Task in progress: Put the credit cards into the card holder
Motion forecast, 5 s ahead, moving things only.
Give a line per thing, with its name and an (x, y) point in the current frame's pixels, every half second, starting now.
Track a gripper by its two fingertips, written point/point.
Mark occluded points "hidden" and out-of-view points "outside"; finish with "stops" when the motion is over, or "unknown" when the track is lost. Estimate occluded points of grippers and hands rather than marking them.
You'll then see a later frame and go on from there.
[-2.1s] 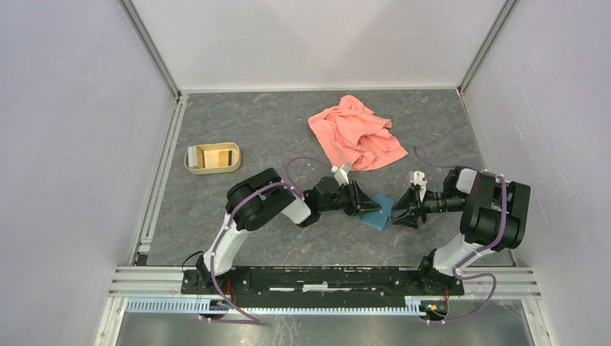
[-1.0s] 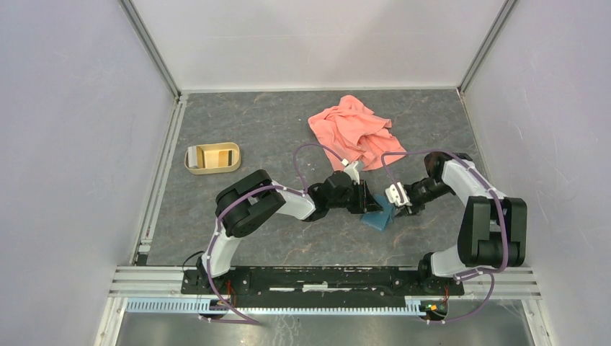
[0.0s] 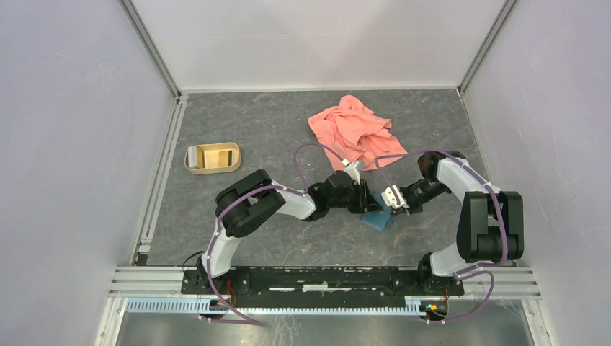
robot's left gripper: (379, 209)/(382, 209) (374, 203)/(379, 203) (361, 205)/(369, 207) (365, 222)/(372, 223) (353, 217)/(361, 219) (360, 190)/(368, 194) (357, 198)/(365, 201) stops
robot's right gripper: (390, 215)/(390, 215) (392, 204)/(390, 195) (398, 205)/(398, 205) (373, 195)/(373, 195) (382, 175)/(386, 165) (376, 198)/(380, 188) (378, 194)/(379, 191) (377, 193)/(377, 193) (377, 201)/(378, 197) (380, 197)/(383, 191) (380, 199)/(381, 196)

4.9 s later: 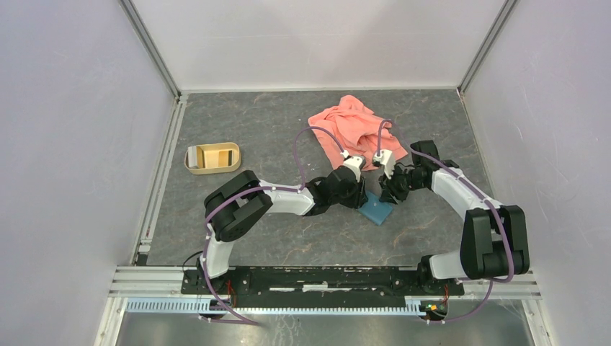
blue card holder: (376, 208) (376, 208) (376, 208) (376, 208) (376, 208) (375, 208) (374, 208) (371, 208) (370, 207) (362, 206) (348, 204)
pink cloth: (356, 134) (356, 134) (356, 134) (356, 134) (356, 134) (356, 134) (356, 134) (356, 134) (356, 134) (366, 138) (381, 145)
robot's left gripper: (360, 196)/(366, 199) (360, 197)/(366, 199) (361, 197)/(366, 198) (361, 197)/(366, 198) (361, 197)/(366, 199) (361, 198)/(366, 199) (361, 199)/(366, 200) (350, 195)/(358, 198) (307, 165)/(330, 174) (280, 167)/(304, 175) (273, 170)/(297, 177)
robot's right gripper: (380, 199)/(382, 194) (380, 198)/(380, 198) (377, 201)/(377, 201) (376, 204)/(376, 204) (376, 205)/(376, 205) (375, 206)/(375, 206) (373, 208)/(373, 208) (376, 206)/(377, 194) (389, 223)/(389, 205) (352, 213)/(351, 203) (360, 154)/(367, 137)

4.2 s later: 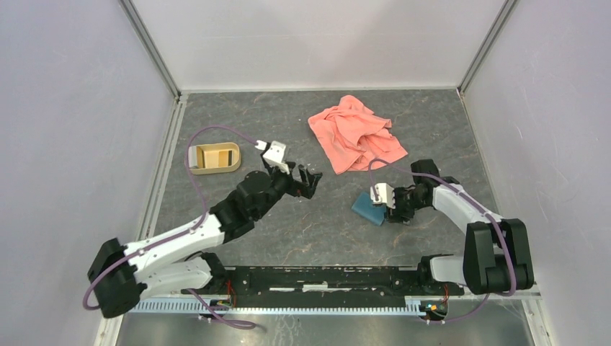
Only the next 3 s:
blue card holder: (370, 207) (357, 206) (344, 204) (331, 202) (324, 201) stops
pink cloth: (356, 134) (371, 141) (386, 147) (400, 154) (424, 164) (443, 172) (443, 172)
robot's left gripper: (297, 163)/(320, 172) (279, 170)/(303, 178) (273, 170)/(297, 177) (274, 172)/(298, 177) (268, 170)/(291, 173) (268, 164)/(290, 165) (266, 156)/(288, 159)
robot's right gripper: (388, 220)/(387, 204) (342, 199)/(342, 186) (357, 145)/(365, 129) (367, 146)/(367, 146) (456, 149)/(472, 140) (426, 150)/(448, 131) (418, 153)/(441, 139)

